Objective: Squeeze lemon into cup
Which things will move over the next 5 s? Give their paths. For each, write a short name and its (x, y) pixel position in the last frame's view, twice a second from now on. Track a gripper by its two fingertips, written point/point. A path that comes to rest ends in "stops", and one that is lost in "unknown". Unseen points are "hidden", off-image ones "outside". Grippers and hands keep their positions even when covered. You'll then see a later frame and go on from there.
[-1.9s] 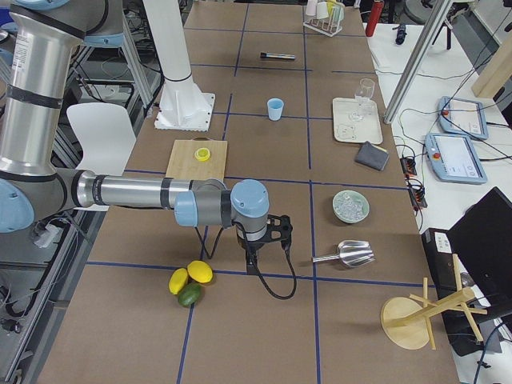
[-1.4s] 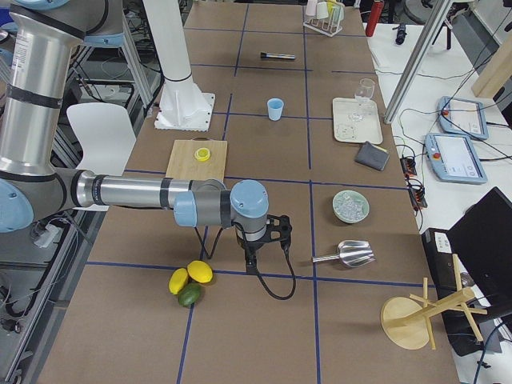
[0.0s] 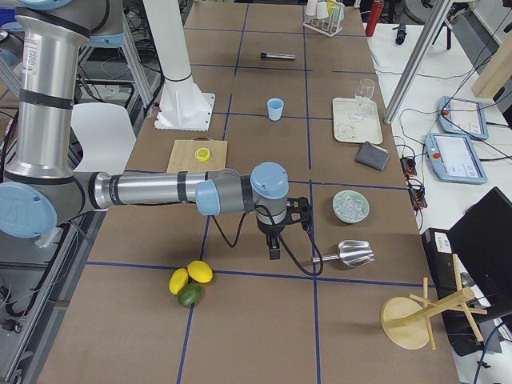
robot's right gripper: (271, 227)/(274, 254) (275, 200)/(283, 223) (270, 163)/(274, 185) (250, 138)/(251, 157) (229, 137)/(227, 153) (216, 141)/(213, 156) (213, 145)/(211, 160) (209, 144)/(207, 159) (207, 146)/(205, 160) stops

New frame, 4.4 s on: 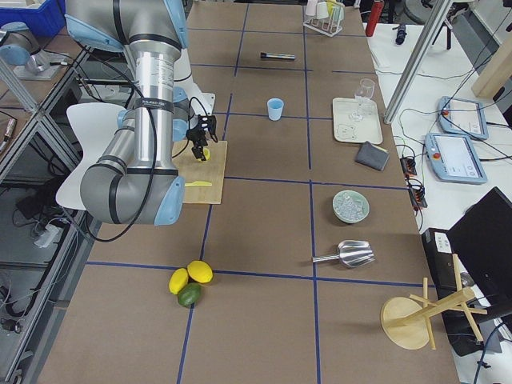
yellow lemon slices: (203, 154) (204, 154) (204, 154) (205, 154) (208, 151) (211, 147) (222, 131) (235, 111) (251, 96) (275, 91) (280, 92)
robot's right gripper: (205, 147)/(204, 161) (205, 149)/(203, 162) (205, 150)/(204, 161) (207, 150)/(206, 160) (211, 150)/(211, 157) (215, 147)/(215, 150) (221, 130)/(221, 133) (237, 103)/(236, 106) (264, 91)/(263, 93) (284, 91)/(283, 93) (281, 94)/(280, 95)

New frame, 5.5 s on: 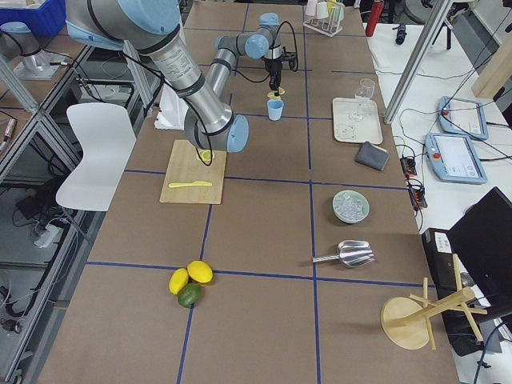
yellow lemon slices: (276, 94) (276, 98) (276, 102) stops
robot's left gripper: outside outside outside outside outside outside outside outside outside outside/(303, 4) (300, 19)/(296, 25)
robot's right gripper: (277, 96)/(276, 98) (278, 98)/(277, 100) (277, 95)/(276, 101) (277, 90)/(275, 100) (287, 93)/(288, 104) (306, 112)/(312, 125) (309, 167)/(316, 184) (294, 217)/(298, 240) (282, 234)/(288, 259) (281, 238)/(286, 263) (279, 243)/(284, 268)

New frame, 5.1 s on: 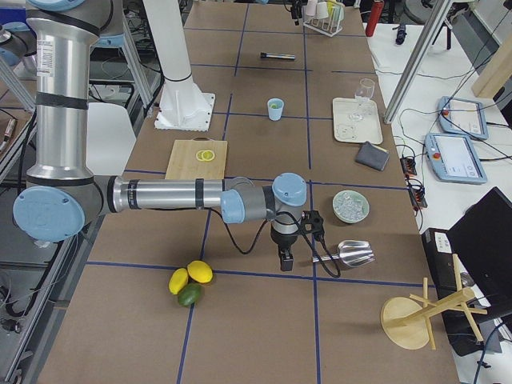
metal muddler with black tip: (278, 56) (278, 56) (278, 56) (278, 56) (278, 56) (278, 55) (278, 55) (286, 52) (303, 47) (309, 50) (304, 59)
robot's left gripper: (299, 21)/(296, 28) (290, 37)/(289, 43) (285, 48)/(285, 53) (285, 54)/(284, 59) (284, 57)/(283, 62) (284, 59)/(284, 62) (285, 58)/(285, 61) (296, 55)/(294, 57) (316, 48)/(313, 50) (318, 42)/(314, 44) (312, 52)/(307, 53)

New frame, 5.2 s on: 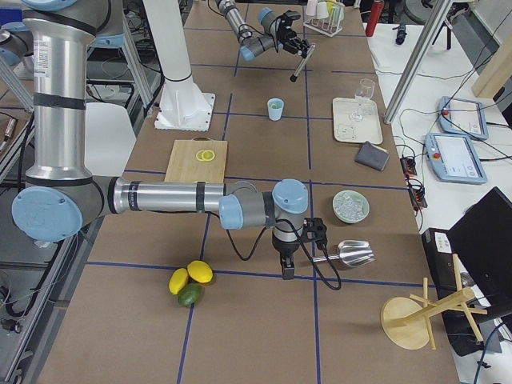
metal muddler with black tip: (302, 63) (298, 71) (294, 78) (289, 84) (286, 84) (282, 85) (282, 86) (282, 91) (282, 95) (282, 91) (289, 76)
robot's left gripper: (310, 58)/(305, 59) (305, 73)/(301, 74) (299, 79)/(295, 81) (297, 77)/(292, 78) (290, 78)/(285, 79) (289, 79)/(284, 80) (289, 79)/(284, 80) (290, 82)/(285, 83) (288, 88)/(284, 90) (287, 85)/(282, 86) (293, 68)/(288, 69)

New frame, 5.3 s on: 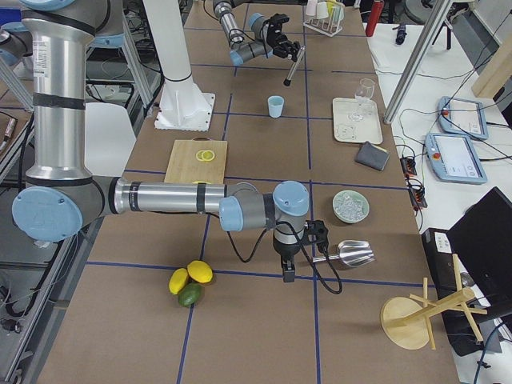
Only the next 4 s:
metal muddler with black tip: (294, 66) (306, 55) (310, 37) (306, 32) (299, 30) (293, 37) (286, 50) (283, 52) (280, 54)
robot's left gripper: (301, 59)/(296, 61) (315, 51)/(310, 53) (319, 30)/(316, 32) (311, 28)/(309, 30) (304, 31)/(303, 33) (299, 42)/(299, 44) (292, 53)/(292, 56) (287, 56)/(287, 59) (285, 57)/(285, 60)

